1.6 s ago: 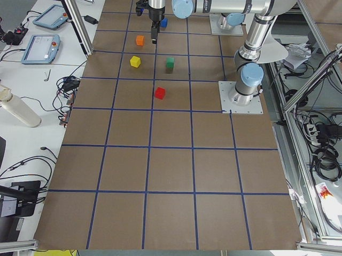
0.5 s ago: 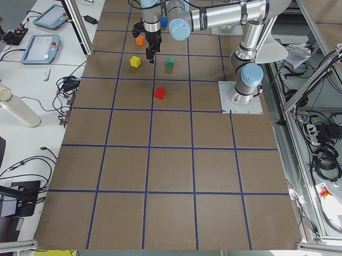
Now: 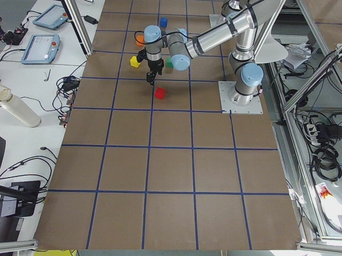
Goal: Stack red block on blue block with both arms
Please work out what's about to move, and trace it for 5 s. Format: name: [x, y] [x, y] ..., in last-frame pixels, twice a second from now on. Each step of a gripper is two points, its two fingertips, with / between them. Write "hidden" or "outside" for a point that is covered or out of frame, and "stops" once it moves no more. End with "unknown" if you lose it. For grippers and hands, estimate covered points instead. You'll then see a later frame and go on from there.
red block: [160, 93] [159, 93] [159, 93] [157, 78] [155, 48] [157, 39] [162, 41] [163, 43] stops
black robot gripper: [151, 85]/[153, 79] [153, 89]/[155, 83] [154, 94]/[157, 88] [154, 81]/[156, 75] [152, 52]/[154, 46] [156, 42]/[156, 36] [160, 44]/[160, 38] [158, 44]/[159, 38] [157, 44]/[157, 39] [157, 45]/[158, 40] [161, 48]/[161, 43]

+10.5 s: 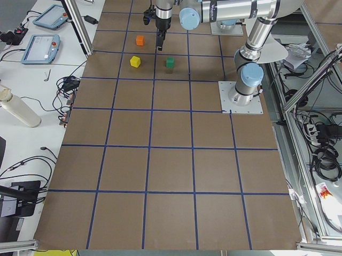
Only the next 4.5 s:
black robot gripper: [160, 51]/[160, 45] [159, 50]/[159, 45] [158, 50]/[158, 44] [158, 50]/[158, 45] [158, 50]/[158, 45] [157, 49]/[158, 44] [155, 44]/[156, 39] [153, 38]/[153, 33] stops

